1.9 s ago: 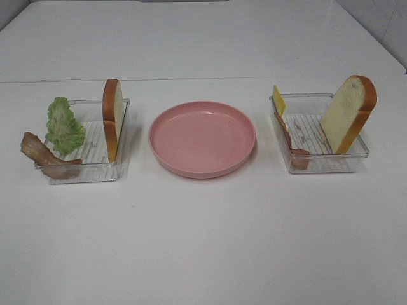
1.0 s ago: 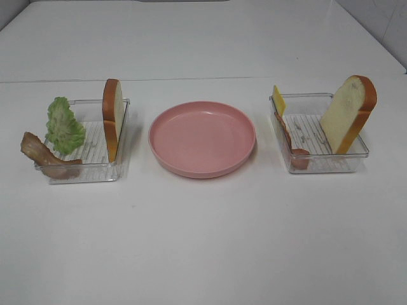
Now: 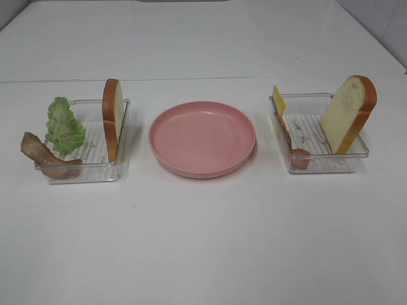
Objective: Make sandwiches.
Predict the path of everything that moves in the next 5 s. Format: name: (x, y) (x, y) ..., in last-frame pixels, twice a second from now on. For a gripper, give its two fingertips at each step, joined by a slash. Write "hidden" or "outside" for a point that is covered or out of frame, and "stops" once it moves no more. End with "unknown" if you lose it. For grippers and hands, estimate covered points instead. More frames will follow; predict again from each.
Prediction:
white bread slice: (113, 119) (113, 119) (113, 119) (113, 119) (113, 119) (113, 119) (113, 119) (111, 121) (108, 120) (128, 69) (156, 62)
left gripper: outside outside outside (0, 70)/(8, 68) (15, 71)/(47, 69) (52, 83)/(100, 84) (74, 96)/(119, 99) (89, 106)/(117, 108) (93, 105)/(111, 109) (109, 51)/(126, 56) (132, 44)/(150, 47)

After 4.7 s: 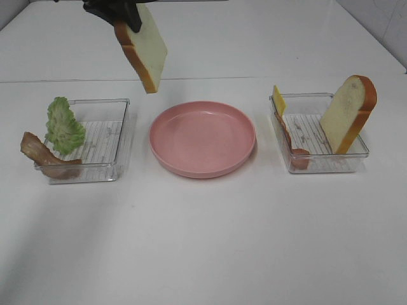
white bread slice: (142, 47) (168, 75) (195, 102) (214, 126) (206, 131) (200, 133) (202, 138) (203, 142) stops
left gripper: (119, 27)/(137, 32) (144, 58)/(162, 61) (169, 89)/(186, 89) (186, 115)/(207, 111) (172, 121)/(209, 109) (163, 119)/(196, 115) (145, 93)/(181, 99) (114, 60)/(154, 72) (42, 42)/(87, 47) (26, 74)/(69, 78) (40, 100)/(73, 104)

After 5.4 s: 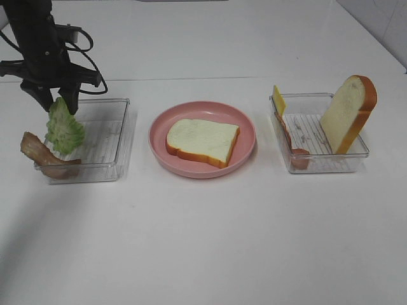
green lettuce leaf: (65, 126) (66, 127) (67, 120) (146, 74) (205, 106) (208, 123) (198, 129) (196, 131) stops
left gripper: (50, 112)/(72, 114) (57, 113)/(64, 114) (62, 105)/(67, 107) (136, 61)/(143, 57) (195, 94)/(202, 90) (203, 115)/(209, 112) (180, 117)/(198, 115) (146, 85)/(178, 84) (80, 58)/(117, 61) (0, 72)/(41, 74) (1, 112)/(42, 110)

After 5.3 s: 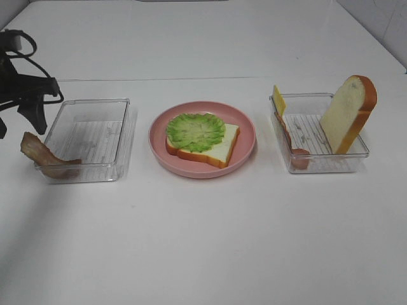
brown bacon strip: (48, 159) (48, 159) (50, 159) (63, 134) (114, 82) (191, 83) (224, 111) (219, 123) (209, 131) (203, 136) (203, 136)
left gripper: (2, 139)/(42, 134) (18, 143)/(47, 143) (31, 146)/(45, 146) (55, 121)/(61, 120) (102, 70)/(108, 67) (182, 72)/(186, 66) (216, 101)/(221, 96) (202, 109)/(214, 101) (180, 114)/(201, 103) (116, 92)/(149, 87) (50, 61)/(90, 66)

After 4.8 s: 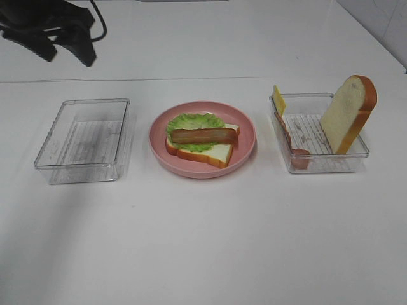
right gripper: outside outside outside outside outside outside (310, 81)/(354, 78) (286, 94)/(322, 92) (275, 108)/(303, 106) (276, 121)/(295, 119) (277, 120)/(289, 120)

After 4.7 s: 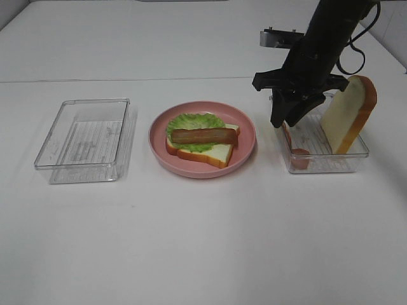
reddish bacon strip: (291, 142) (287, 130) (283, 119) (264, 64) (189, 57) (168, 78) (177, 102) (152, 84) (167, 105) (190, 112) (206, 119)
right gripper: (276, 127)/(291, 126) (277, 114)/(287, 114) (278, 101)/(284, 103) (269, 40)/(274, 44) (192, 32)/(196, 38) (168, 56)/(171, 62) (186, 81)/(191, 87) (163, 57)/(166, 64) (169, 76)/(173, 82) (202, 88)/(206, 93) (219, 98)/(223, 101)

